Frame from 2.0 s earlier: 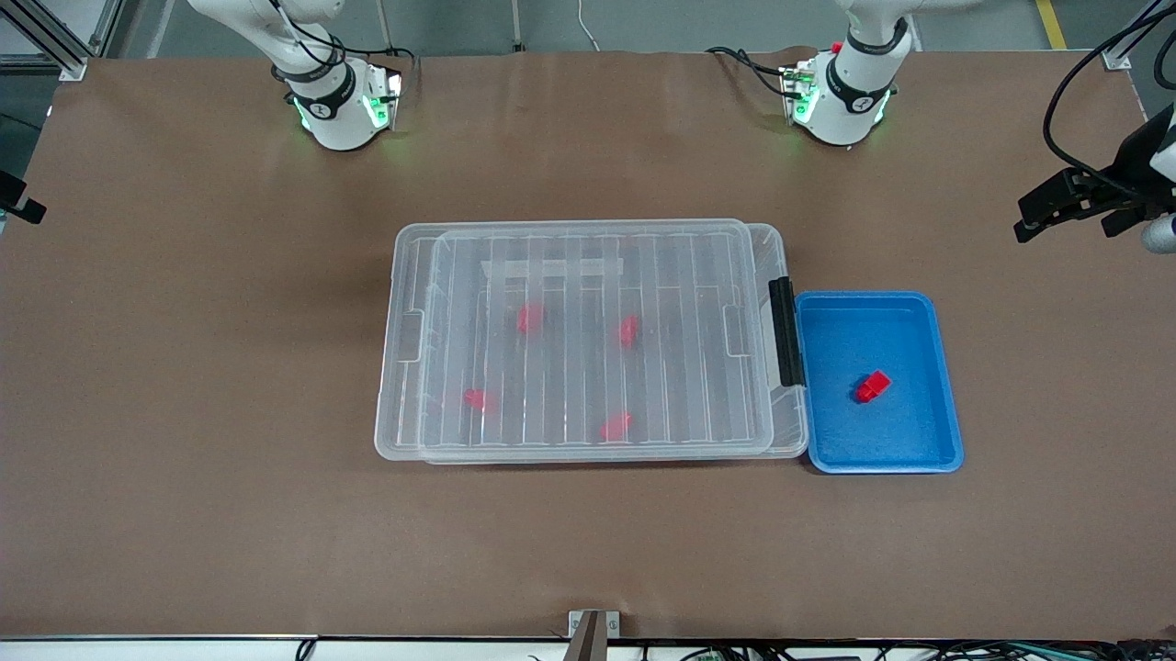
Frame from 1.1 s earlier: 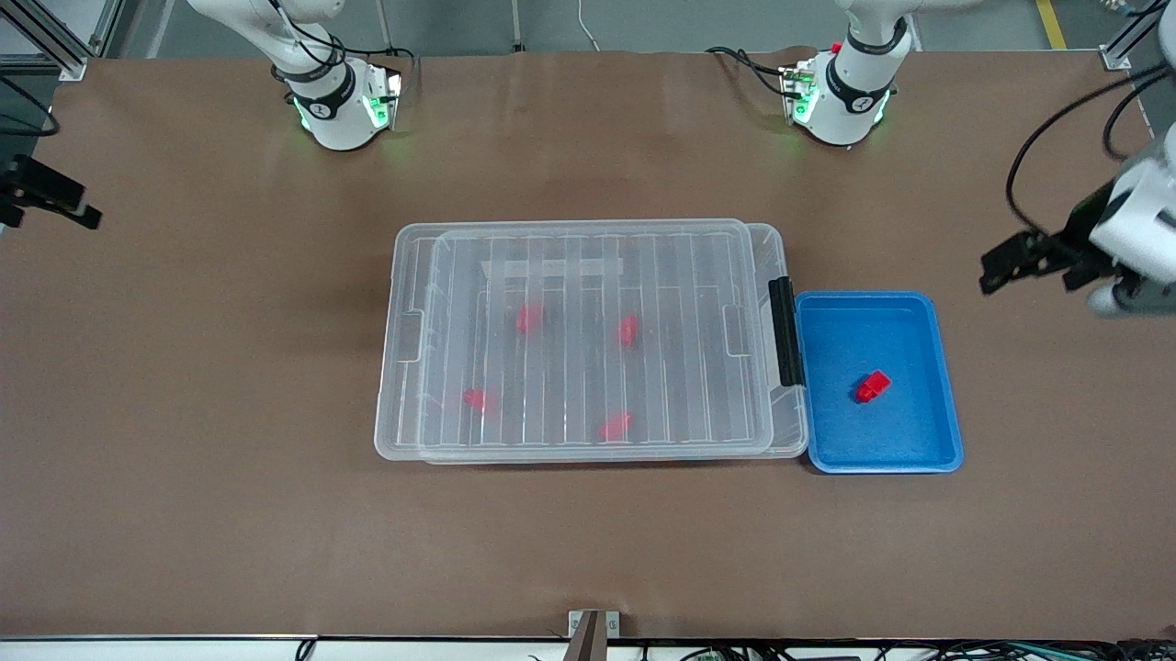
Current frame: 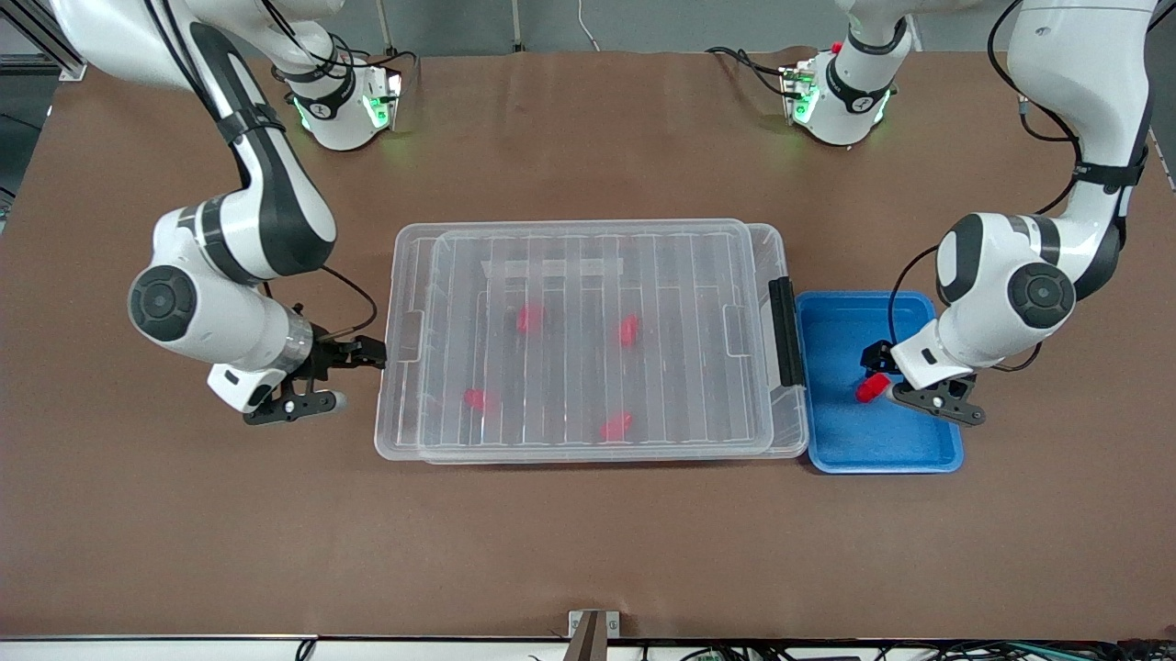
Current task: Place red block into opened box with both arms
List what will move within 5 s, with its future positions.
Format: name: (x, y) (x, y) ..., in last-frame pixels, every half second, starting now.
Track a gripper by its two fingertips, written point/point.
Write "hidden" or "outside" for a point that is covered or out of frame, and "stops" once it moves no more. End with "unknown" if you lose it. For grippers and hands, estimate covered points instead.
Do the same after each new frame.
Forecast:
clear plastic lid: (573, 340) (573, 340) (568, 340) (540, 339) (510, 338) (486, 338) (463, 342) stops
red block: (873, 386) (873, 386) hidden hidden (876, 417) (814, 385) (735, 367) (712, 361) hidden hidden hidden
robot's left gripper: (872, 375)/(925, 391) (856, 370)/(898, 396) (860, 373)/(892, 396) (867, 382)/(883, 393) (872, 403)/(892, 414) (800, 374)/(823, 379) (721, 357)/(742, 354) (699, 356)/(718, 352) (690, 354)/(708, 351) (685, 352)/(703, 350) (679, 358)/(712, 354)
robot's right gripper: (326, 374)/(379, 362) (341, 374)/(393, 364) (337, 376)/(390, 366) (314, 374)/(367, 366) (279, 369)/(332, 361) (255, 367)/(307, 357) (230, 365)/(283, 354) (211, 367)/(264, 354) (199, 366)/(254, 354) (136, 349)/(200, 347) (1, 290)/(76, 302)

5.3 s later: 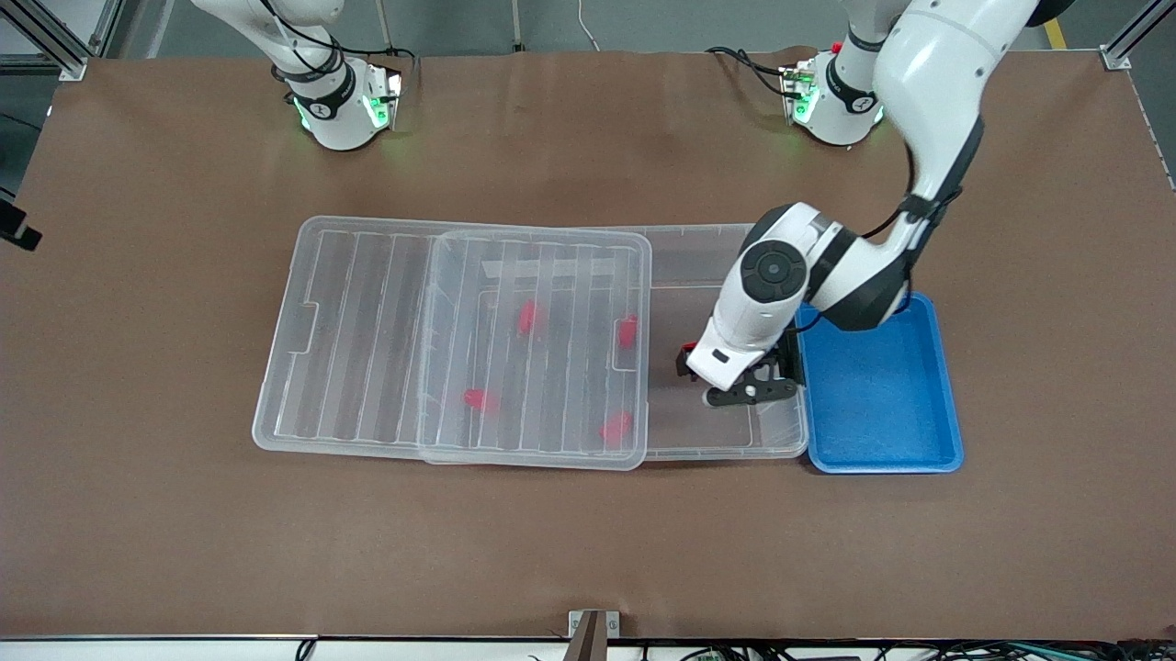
clear plastic lid: (463, 342) (463, 342) (463, 342) (463, 342) (463, 342) (463, 342) (463, 342) (490, 340) (528, 347) (545, 350) (554, 352)
robot's left gripper: (694, 375)/(745, 369) (803, 366)/(874, 355) (877, 297)/(957, 289) (1038, 208)/(1126, 205) (1018, 205)/(1104, 203) (1014, 212)/(1098, 211) (1010, 225)/(1093, 223) (1012, 226)/(1094, 224) (1015, 228)/(1098, 226) stops
robot's right gripper: outside/(37, 245) outside/(24, 226) outside/(32, 230) outside/(40, 234) (105, 315)/(145, 315) (224, 347)/(225, 347) (264, 355)/(265, 355) (298, 355)/(299, 355) (343, 349)/(343, 348) (362, 352)/(363, 352) (373, 355)/(373, 355)

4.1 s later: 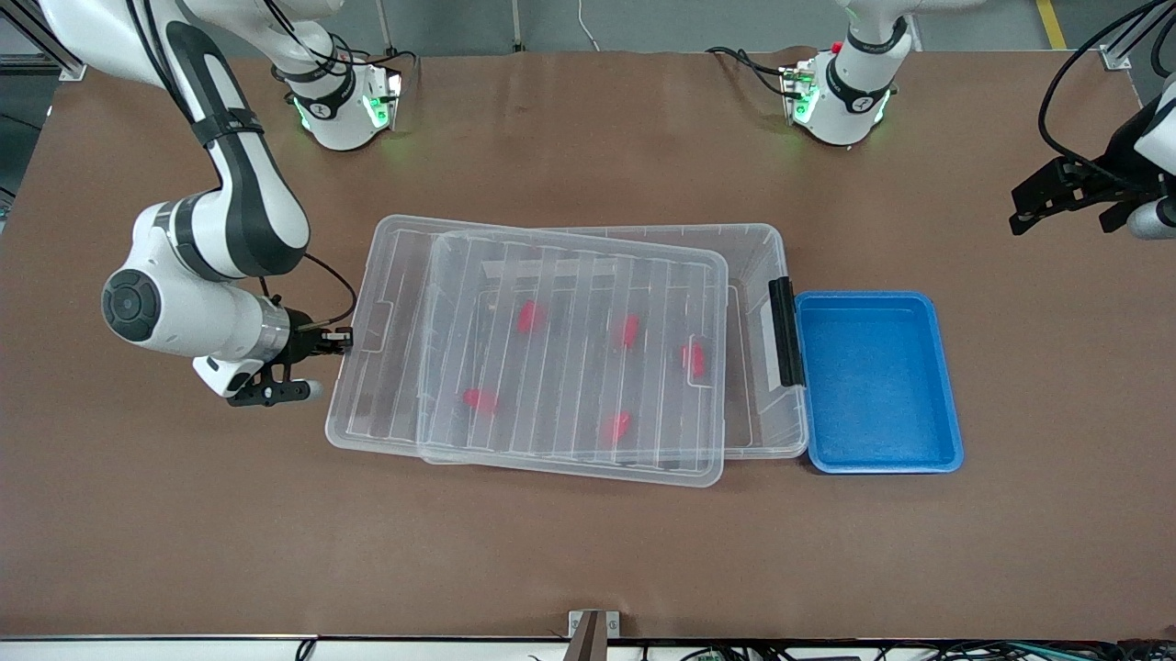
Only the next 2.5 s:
clear plastic lid: (538, 349) (547, 351) (556, 353) stops
robot's right gripper: (349, 348)/(349, 348) (365, 353)/(366, 352) (371, 355)/(371, 355) (358, 356)/(360, 356) (186, 341)/(224, 345) (8, 248)/(77, 262)

